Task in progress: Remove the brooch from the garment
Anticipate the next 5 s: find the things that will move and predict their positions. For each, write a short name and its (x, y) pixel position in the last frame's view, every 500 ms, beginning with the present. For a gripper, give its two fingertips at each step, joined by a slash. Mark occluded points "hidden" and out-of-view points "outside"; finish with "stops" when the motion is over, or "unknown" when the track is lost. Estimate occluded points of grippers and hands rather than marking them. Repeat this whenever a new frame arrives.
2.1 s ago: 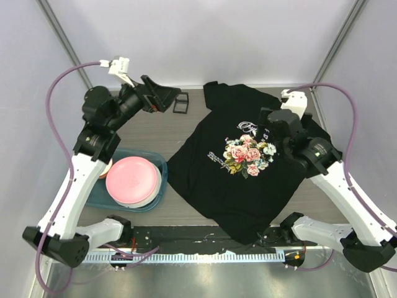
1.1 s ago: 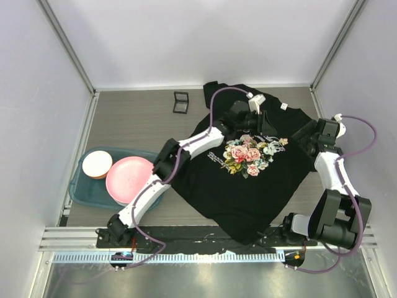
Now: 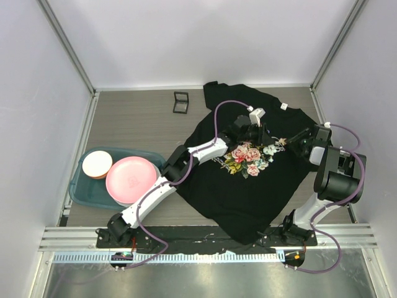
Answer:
robot's left gripper: (273, 142)/(275, 142) (273, 139)/(276, 140) (270, 136)/(278, 141) (273, 135)/(280, 140) (277, 136)/(282, 139) (276, 139)/(282, 142) (276, 137)/(282, 139) (275, 134)/(278, 135) (275, 134)/(278, 134) stops
robot's right gripper: (286, 141)/(290, 146) (285, 140)/(287, 143) (283, 138)/(286, 142) (283, 136)/(285, 140) (282, 134)/(284, 138) (281, 133)/(284, 136) (281, 132)/(283, 135) (280, 132)/(283, 136) (280, 132)/(282, 135) (279, 132)/(281, 135) (281, 135)/(284, 138)

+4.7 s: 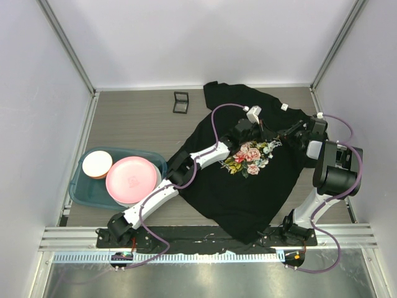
robot's left gripper: (276, 134)/(276, 134) (275, 134)/(275, 134) (275, 134)/(275, 134) (275, 133)/(275, 133) (274, 133)/(274, 133) (273, 132)/(273, 132) (275, 134)/(275, 134) (276, 137)/(278, 137) (280, 142)/(284, 144) (276, 141)/(280, 142) (277, 144)/(278, 144)
robot's right gripper: (279, 133)/(281, 136) (282, 136)/(283, 138) (281, 136)/(282, 138) (279, 135)/(281, 137) (279, 135)/(281, 136) (280, 137)/(282, 138) (284, 132)/(294, 141) (283, 127)/(292, 137) (281, 129)/(288, 136) (280, 134)/(289, 141) (282, 139)/(288, 144)

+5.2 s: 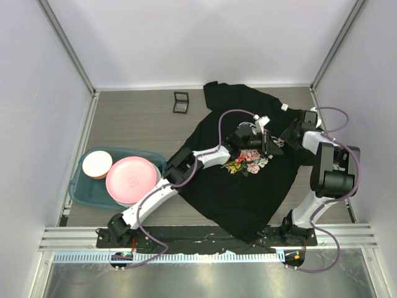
small gold brooch: (280, 141) (280, 140) (281, 140) (281, 140) (281, 140) (280, 141) (282, 142) (281, 141) (280, 140) (280, 138) (281, 129)
robot's right gripper: (282, 138)/(289, 144) (284, 138)/(288, 142) (284, 136)/(288, 140) (285, 139)/(290, 144) (283, 137)/(291, 145) (281, 136)/(285, 140) (281, 138)/(286, 143) (281, 138)/(288, 145) (282, 139)/(286, 142) (285, 140)/(285, 140) (282, 130)/(282, 130)

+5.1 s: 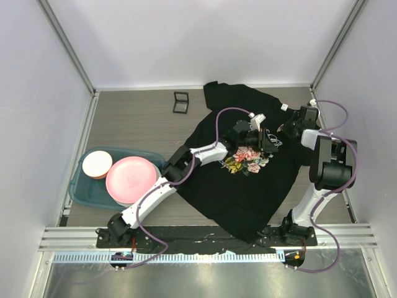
small gold brooch: (281, 128) (271, 117) (228, 140) (221, 142) (216, 145) (216, 145) (215, 147) (216, 155) (217, 162) stops
robot's left gripper: (276, 150)/(278, 150) (259, 143)/(266, 141) (210, 126)/(218, 117) (203, 142)/(209, 131) (211, 147)/(215, 141) (212, 149)/(217, 141) (214, 144)/(215, 142) (211, 146)/(211, 146) (215, 160)/(215, 160) stops
robot's right gripper: (283, 128)/(283, 128) (272, 117)/(273, 117) (231, 143)/(231, 143) (224, 143)/(224, 143) (220, 145)/(220, 145) (220, 145)/(220, 145) (218, 147)/(218, 147) (218, 149)/(229, 141) (227, 156)/(233, 152) (224, 158)/(227, 156) (224, 154)/(225, 153)

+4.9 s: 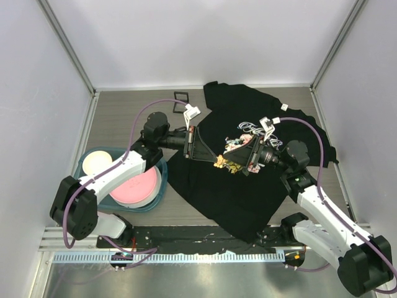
robot's left gripper: (217, 159)/(217, 159) (217, 159)/(217, 159) (217, 159)/(217, 159) (217, 159)/(217, 159) (216, 159)/(216, 159) (213, 158)/(212, 158) (218, 163)/(217, 162) (220, 160)/(219, 160) (217, 165)/(217, 165) (216, 169)/(216, 169) (216, 170)/(216, 170)
robot's right gripper: (224, 154)/(225, 153) (222, 155)/(223, 154) (218, 158)/(218, 157) (218, 158)/(218, 158) (218, 159)/(218, 159) (219, 158)/(219, 158) (221, 152)/(221, 152) (220, 153)/(220, 153) (222, 151)/(224, 150) (217, 157)/(219, 155) (216, 162)/(219, 159)

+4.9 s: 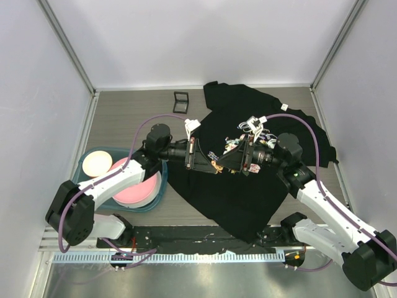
robot's left gripper: (216, 170)/(216, 170) (216, 169)/(216, 169) (216, 169)/(216, 169) (215, 171)/(215, 171) (214, 168)/(214, 168) (213, 161)/(213, 161) (213, 165)/(213, 165) (213, 172)/(213, 172) (213, 171)/(213, 171) (208, 167)/(208, 169) (211, 161)/(211, 161)
robot's right gripper: (216, 162)/(219, 158) (216, 165)/(219, 162) (215, 164)/(216, 162) (215, 164)/(216, 163) (212, 162)/(212, 162) (207, 154)/(209, 153) (218, 149)/(224, 147) (215, 165)/(216, 163) (214, 166)/(214, 166) (217, 163)/(217, 163) (217, 160)/(217, 160)

